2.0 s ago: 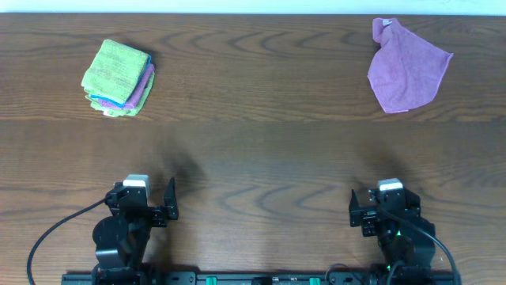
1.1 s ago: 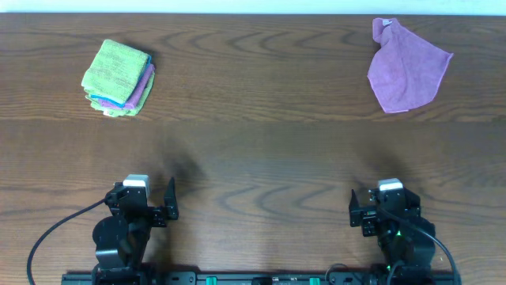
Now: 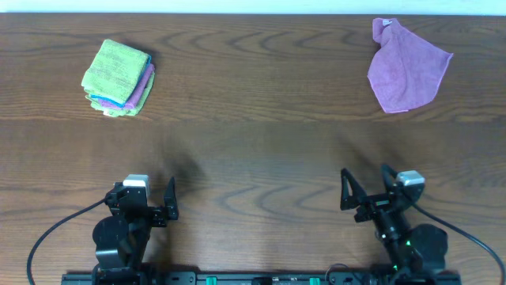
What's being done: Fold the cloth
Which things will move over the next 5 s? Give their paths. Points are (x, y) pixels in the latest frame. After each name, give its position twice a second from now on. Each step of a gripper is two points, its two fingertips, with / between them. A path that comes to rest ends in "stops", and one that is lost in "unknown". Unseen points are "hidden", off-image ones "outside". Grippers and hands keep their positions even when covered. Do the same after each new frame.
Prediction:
purple cloth: (406, 67) (406, 67) (406, 67) (406, 67) (402, 68) (392, 69) (382, 70) (303, 109) (274, 152) stops
robot's right gripper: (344, 170)/(380, 165) (353, 125)/(385, 135) (376, 87)/(406, 106) (379, 84)/(405, 104) (385, 85)/(406, 106) (393, 105)/(393, 105) (348, 97)/(348, 97) (265, 99)/(265, 99) (354, 96)/(382, 115) (302, 167)/(321, 165) (301, 200)/(319, 195)

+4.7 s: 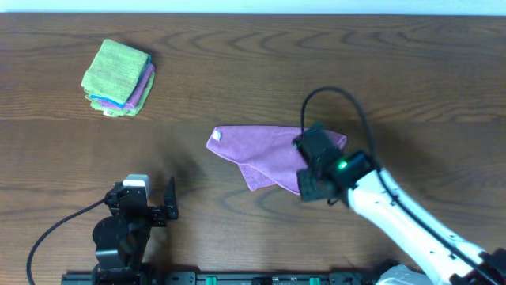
purple cloth: (275, 153) (275, 153) (275, 153) (275, 153) (275, 153) (276, 149) (291, 133) (312, 120) stops
robot's right gripper: (305, 189)/(323, 186) (294, 193)/(311, 186) (293, 197)/(308, 186) (296, 196)/(302, 191) (296, 191)/(296, 191) (296, 143)/(296, 143) (348, 73)/(370, 77) (344, 93)/(381, 104) (389, 114)/(419, 140) (317, 125)/(317, 125) (293, 118)/(293, 118)

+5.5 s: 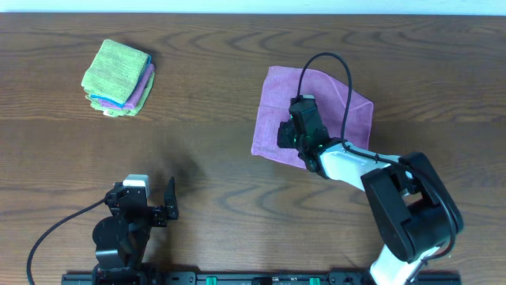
purple cloth: (310, 120) (290, 131) (270, 142) (266, 144) stops
robot's right gripper: (285, 126)/(285, 126) (233, 159)/(233, 159) (235, 120)/(251, 116) (300, 103)/(301, 102) (296, 117)/(303, 115) (296, 121)/(304, 119) (301, 120)/(301, 120) (307, 119)/(312, 118) (304, 125)/(311, 123) (299, 126)/(307, 123) (297, 126)/(305, 124)

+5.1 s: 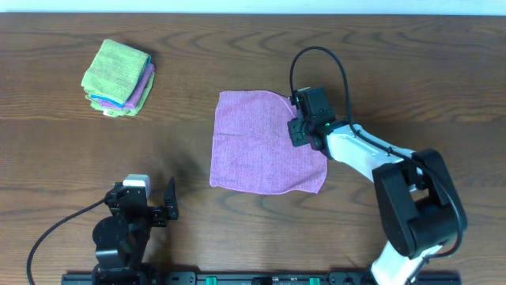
purple cloth: (266, 144) (267, 143) (269, 142) (278, 136) (284, 133) (284, 133) (284, 133) (284, 134) (285, 135) (293, 148) (293, 148)
robot's right gripper: (298, 126)/(306, 124) (306, 123)/(306, 123) (312, 107)/(312, 107) (330, 95)/(353, 94) (329, 114)/(365, 115) (327, 148)/(327, 148) (322, 179)/(322, 179) (323, 177)/(323, 177) (326, 185)/(326, 185) (334, 199)/(345, 202) (336, 180)/(358, 187)

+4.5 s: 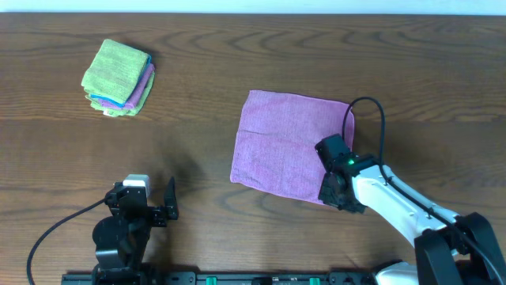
purple cloth: (293, 148) (293, 148) (293, 148) (293, 148) (293, 148) (293, 148) (293, 148) (293, 148) (292, 149) (287, 152) (284, 154)
robot's left gripper: (133, 177)/(172, 179) (133, 177)/(172, 179) (137, 177)/(175, 179) (181, 188)/(200, 186) (198, 192)/(214, 190) (210, 189)/(233, 186) (220, 174)/(244, 173) (230, 174)/(248, 174) (239, 179)/(239, 179) (227, 180)/(228, 180) (227, 184)/(227, 184)
robot's right gripper: (334, 199)/(345, 202) (336, 180)/(358, 187) (332, 209)/(354, 211) (333, 216)/(353, 217) (330, 203)/(350, 204) (341, 193)/(360, 196) (344, 194)/(362, 196) (346, 194)/(360, 196) (348, 196)/(359, 198) (338, 206)/(349, 210) (326, 218)/(335, 223)

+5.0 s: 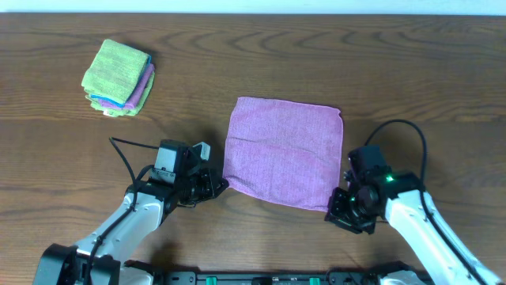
purple cloth: (284, 154) (284, 154) (284, 153) (278, 155) (273, 149) (270, 142) (272, 133) stops
robot's left gripper: (227, 184)/(227, 184) (227, 184)/(227, 184) (227, 184)/(227, 184) (225, 183)/(225, 182) (223, 184)/(223, 184) (212, 146)/(213, 145) (224, 112)/(224, 112) (219, 134)/(220, 134) (203, 134)/(223, 126) (222, 119)/(222, 119) (223, 131)/(223, 131)
robot's right gripper: (326, 218)/(335, 223) (325, 208)/(336, 214) (327, 210)/(327, 210) (335, 193)/(335, 193) (336, 179)/(336, 179) (325, 139)/(325, 139) (333, 109)/(333, 109) (329, 137)/(329, 137) (320, 134)/(337, 142) (323, 129)/(323, 129) (319, 136)/(319, 136)

